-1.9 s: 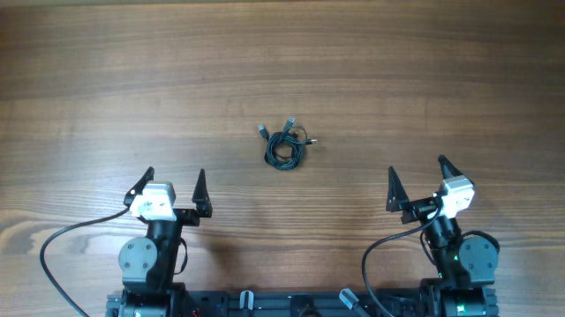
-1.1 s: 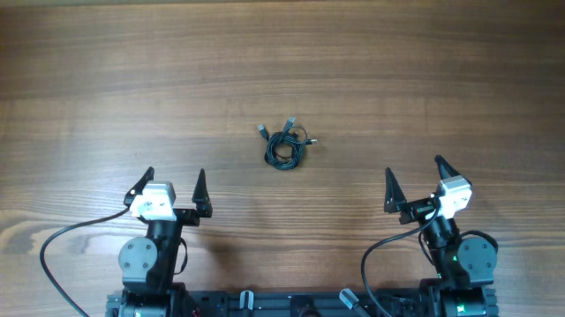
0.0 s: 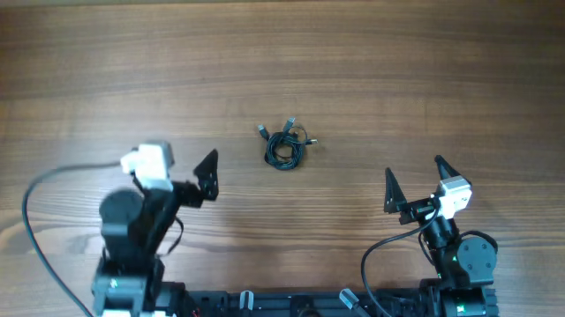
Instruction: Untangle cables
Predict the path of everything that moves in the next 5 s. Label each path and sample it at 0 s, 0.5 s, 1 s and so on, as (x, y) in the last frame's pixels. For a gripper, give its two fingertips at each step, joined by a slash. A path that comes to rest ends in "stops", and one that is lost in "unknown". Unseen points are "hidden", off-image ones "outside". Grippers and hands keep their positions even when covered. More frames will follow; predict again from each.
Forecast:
tangled black cable bundle: (285, 148) (285, 148) (285, 148) (285, 147) (284, 145) (282, 146) (282, 150) (281, 155) (272, 149) (268, 145) (276, 147)
robot's left gripper: (171, 147)/(215, 151) (269, 128)/(306, 142) (258, 144)/(277, 143) (270, 154)/(275, 154) (258, 129)/(278, 137) (254, 146)/(275, 142) (260, 153)/(273, 148) (265, 153)/(265, 153) (253, 138)/(254, 138) (247, 132)/(247, 132) (250, 126)/(250, 126)
robot's right gripper: (388, 169)/(435, 157) (388, 169)/(435, 157) (388, 169)/(435, 157) (388, 169)/(435, 157) (388, 169)/(435, 157) (388, 169)/(435, 157) (388, 169)/(435, 157) (388, 169)/(435, 157) (387, 169)/(433, 157) (381, 179)/(387, 170) (323, 170)/(330, 167)

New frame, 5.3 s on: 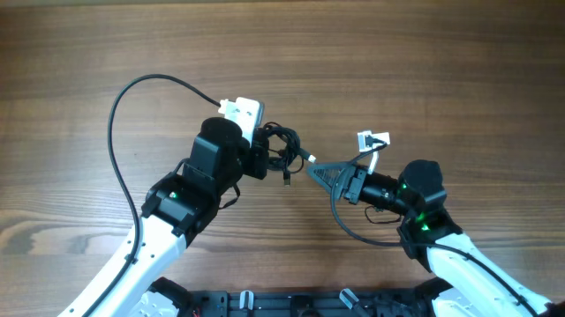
tangled black cable bundle: (280, 148) (281, 158) (283, 160) (282, 162) (289, 167) (296, 172) (297, 171) (289, 161) (271, 146) (281, 149) (286, 149)
robot's left gripper: (264, 132)/(264, 132) (272, 141)/(272, 141) (276, 144)/(276, 144) (277, 147)/(277, 147) (300, 162)/(300, 162) (289, 155)/(303, 165) (287, 164)/(288, 166) (273, 152)/(273, 152) (255, 141)/(256, 141) (268, 146)/(268, 147) (271, 146)/(271, 146)
robot's right gripper: (308, 169)/(316, 167) (308, 168)/(318, 160) (308, 172)/(319, 163) (306, 175)/(325, 161) (306, 173)/(319, 159) (309, 172)/(310, 171) (310, 173)/(311, 173) (305, 176)/(318, 164) (301, 158)/(321, 147) (294, 165)/(297, 163) (291, 157)/(292, 157)

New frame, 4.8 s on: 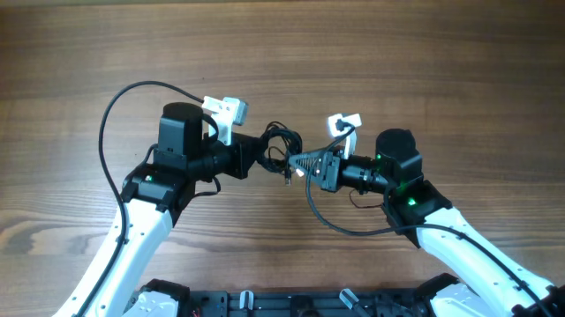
tangled black cable bundle: (281, 149) (298, 149) (302, 148) (274, 136) (274, 138) (275, 138) (276, 136) (272, 134) (282, 141) stops
robot's left gripper: (264, 144)/(264, 144) (287, 146)/(287, 146) (297, 155)/(297, 155) (261, 139)/(261, 139) (265, 142)/(265, 142) (265, 142)/(266, 142) (267, 137)/(267, 137) (261, 134)/(262, 134) (274, 142)/(274, 142) (273, 145)/(273, 145) (277, 150)/(278, 150)
robot's right gripper: (291, 159)/(292, 159) (297, 152)/(298, 152) (297, 143)/(301, 144) (289, 140)/(309, 144) (300, 145)/(311, 143) (296, 144)/(306, 141) (293, 142)/(302, 140) (297, 142)/(305, 138) (300, 141)/(300, 141) (295, 144)/(295, 144) (282, 143)/(282, 143)

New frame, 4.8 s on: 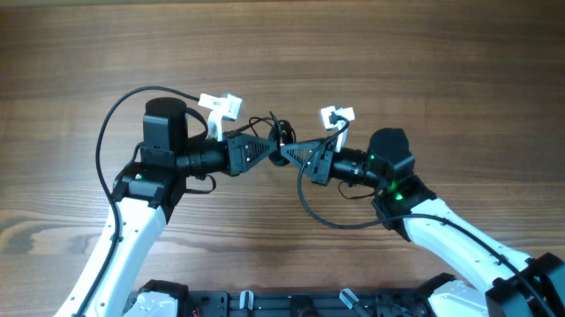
tangled black cable bundle: (280, 140) (279, 141) (275, 136) (287, 145) (298, 143) (307, 140) (307, 147) (299, 140) (262, 129) (254, 124) (269, 129)
robot's left gripper: (274, 146)/(274, 146) (277, 149)/(277, 149) (268, 138)/(268, 138) (277, 147)/(277, 147) (275, 147)/(281, 148) (281, 149)/(294, 148) (294, 153)/(308, 154) (303, 149)/(303, 149) (246, 125)/(247, 125) (258, 127)/(258, 127) (259, 132)/(259, 132)
robot's right gripper: (281, 149)/(281, 149) (276, 147)/(286, 142) (298, 143)/(314, 138) (290, 149)/(299, 141) (296, 148)/(297, 148) (310, 152)/(312, 154) (308, 158)/(309, 161) (305, 154)/(308, 165) (292, 150)/(315, 158) (275, 157)/(305, 145) (301, 146)/(314, 145)

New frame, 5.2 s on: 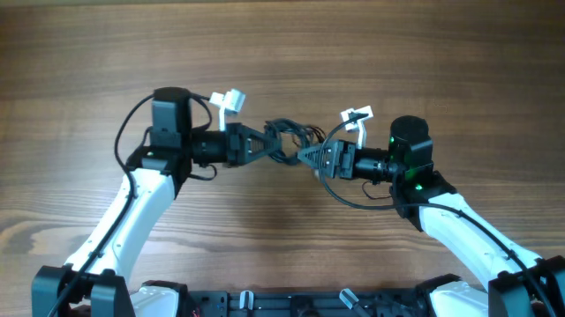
tangled black cable bundle: (291, 143) (291, 147) (289, 156) (298, 171) (312, 186) (319, 187) (318, 168) (305, 156) (301, 153) (306, 151) (309, 146)
robot's left gripper: (279, 145)/(279, 145) (283, 149)/(283, 149) (278, 158)/(278, 158) (311, 196)/(311, 196) (313, 192)/(313, 192) (310, 189)/(317, 196) (301, 159)/(316, 159) (298, 156)/(299, 156) (294, 145)/(294, 145) (293, 140)/(293, 140) (308, 138)/(309, 138)
robot's right gripper: (299, 155)/(309, 156) (304, 154)/(305, 154) (325, 148)/(337, 136) (323, 176)/(329, 160) (323, 186)/(324, 176) (311, 174)/(312, 173) (317, 147)/(317, 147) (321, 142)/(338, 139) (311, 166)/(311, 165) (315, 169)/(315, 169) (317, 151)/(317, 151)

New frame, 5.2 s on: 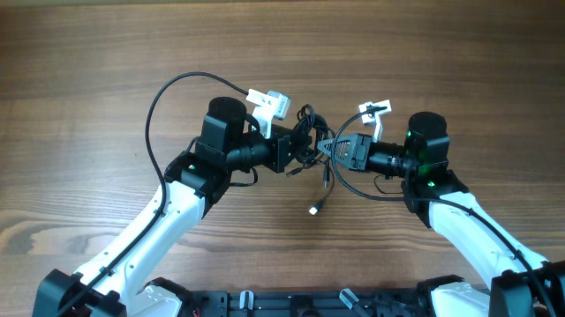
tangled black cable bundle: (310, 144) (310, 145) (310, 150) (310, 154) (309, 158) (308, 162) (306, 166) (314, 165) (328, 172) (335, 181) (315, 175)
robot's left gripper: (309, 139)/(310, 139) (315, 144)/(315, 144) (304, 147)/(304, 147) (311, 167)/(312, 168) (309, 150)/(309, 151) (315, 156)/(315, 156) (313, 163)/(313, 163) (319, 165)/(320, 166) (328, 170)/(329, 171) (341, 199)/(341, 199) (296, 177)/(296, 177)
robot's right gripper: (320, 144)/(320, 145) (315, 142)/(315, 142) (314, 153)/(328, 148) (341, 149)/(342, 142) (331, 144)/(335, 141) (317, 141)/(323, 134) (307, 149)/(310, 145) (302, 140)/(303, 134) (312, 127)/(314, 125) (357, 97)/(367, 102) (347, 117)/(355, 128)

